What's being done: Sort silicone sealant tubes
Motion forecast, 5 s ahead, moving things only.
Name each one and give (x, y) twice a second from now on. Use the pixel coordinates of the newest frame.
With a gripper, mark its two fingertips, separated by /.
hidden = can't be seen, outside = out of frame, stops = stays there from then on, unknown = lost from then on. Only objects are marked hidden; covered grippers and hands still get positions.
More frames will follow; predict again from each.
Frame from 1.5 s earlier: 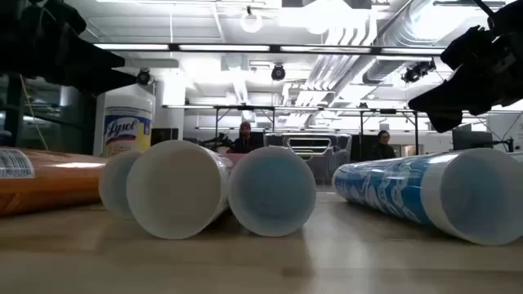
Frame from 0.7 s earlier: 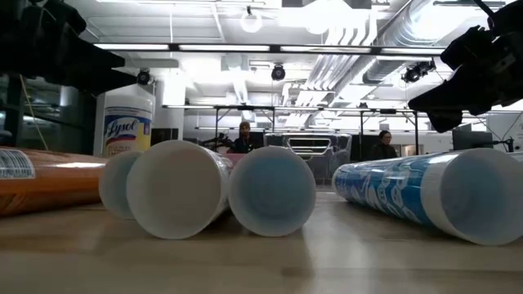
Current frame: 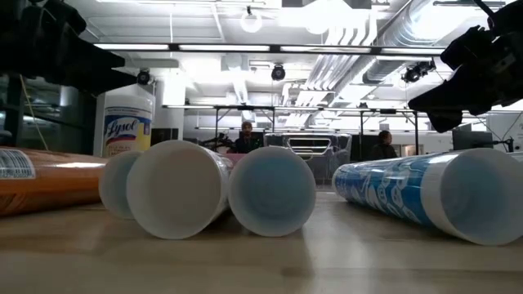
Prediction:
robot's right gripper: (408, 107)/(408, 107) (408, 107)/(408, 107) (408, 107)/(408, 107) (408, 107)/(408, 107) (405, 107)/(405, 107) (402, 108)/(402, 108) (407, 111)/(407, 111) (373, 100)/(373, 100) (348, 121)/(348, 121) (357, 121)/(361, 122) (324, 120)/(366, 134)

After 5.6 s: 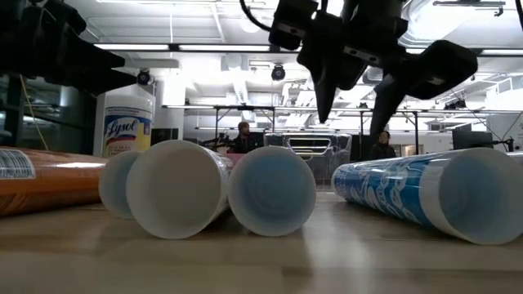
robot's right gripper: (328, 122)/(373, 136) (329, 138)/(377, 152) (347, 146)/(394, 157) (342, 139)/(389, 150) (351, 128)/(392, 137) (351, 151)/(389, 157) (347, 157)/(384, 162) (352, 159)/(407, 164) (354, 191)/(410, 190) (346, 217)/(401, 216) (357, 218)/(394, 216)

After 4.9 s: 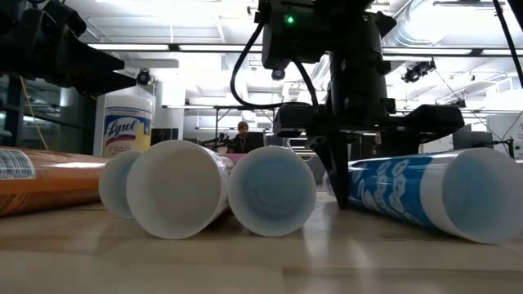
blue and white sealant tube: (430, 193) (422, 185) (358, 147) (292, 108) (244, 98) (221, 131) hidden hidden hidden hidden hidden
robot's right gripper: (357, 218)/(395, 217) (348, 195)/(381, 196) (301, 116)/(328, 127) (248, 64)/(262, 79) (219, 91)/(231, 104) (207, 127)/(219, 139) (208, 128)/(225, 143) (200, 118)/(215, 136) (223, 95)/(243, 110) (288, 78)/(318, 83) (274, 120)/(319, 131)

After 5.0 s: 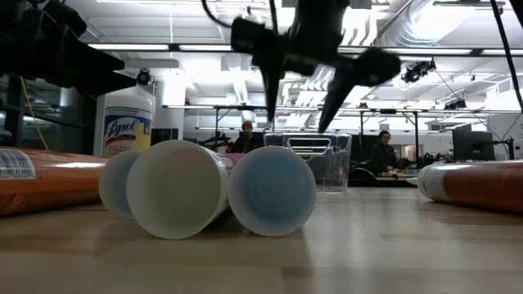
blue and white sealant tube: (272, 191) (277, 191) (281, 191) (322, 192) (353, 190) (324, 162) (282, 126) (241, 91) (232, 91) (206, 126) (214, 139)
blue and white sealant tube: (144, 183) (123, 183) (102, 182) (81, 182) (71, 182) (80, 182) (92, 182) (105, 182) (121, 183) (138, 183) (158, 184)
orange and white sealant tube: (183, 189) (175, 188) (167, 188) (148, 187) (130, 186) (130, 186) (135, 187) (140, 187) (161, 188) (183, 189) (209, 189)
orange sealant tube with barcode: (62, 180) (62, 180) (62, 180) (50, 180) (40, 180) (46, 180) (54, 180) (63, 180) (52, 180) (51, 180) (56, 180)
robot's right gripper: (274, 120)/(319, 131) (264, 149)/(311, 163) (259, 181)/(309, 193) (286, 191)/(334, 197) (292, 198)/(330, 202) (284, 172)/(319, 179) (253, 122)/(281, 137) (219, 84)/(235, 102) (220, 79)/(232, 94) (202, 114)/(215, 126) (210, 128)/(224, 139)

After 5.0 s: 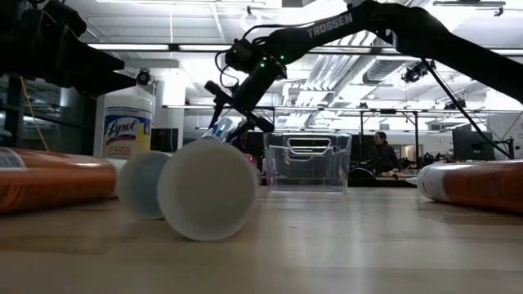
blue and white sealant tube: (214, 139) (207, 149) (200, 159) (193, 169) stops
blue and white sealant tube: (158, 184) (187, 185) (216, 186) (245, 187) (276, 188) (312, 188) (350, 188) (389, 188) (410, 188) stops
orange and white sealant tube: (209, 189) (256, 190) (303, 191) (350, 192) (397, 192) (441, 192) (474, 192) (503, 192) (507, 191) stops
orange and white sealant tube: (482, 185) (482, 185) (482, 185) (482, 185) (482, 185) hidden hidden hidden hidden (469, 152) (395, 71)
robot's right gripper: (210, 128)/(224, 139) (207, 126)/(227, 140) (207, 102)/(227, 117) (270, 68)/(294, 75) (382, 78)/(418, 78) (430, 140)/(480, 139) (439, 184)/(489, 183) (441, 212)/(484, 213) (440, 206)/(470, 207) (402, 154)/(426, 159) (358, 61)/(375, 67)

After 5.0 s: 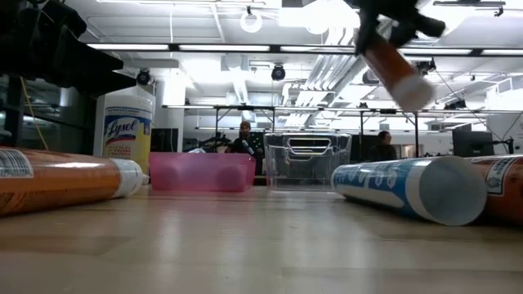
orange and white sealant tube: (395, 71) (333, 79) (297, 117) (286, 138) (284, 146) (284, 148) (287, 149) stops
robot's right gripper: (358, 61)/(375, 67) (311, 61)/(325, 60) (285, 92)/(299, 93) (276, 115)/(289, 117) (275, 121)/(288, 123) (272, 124)/(285, 125) (270, 126)/(291, 125) (271, 123)/(292, 120) (272, 123)/(293, 119) (280, 121)/(302, 116) (278, 115)/(300, 110)

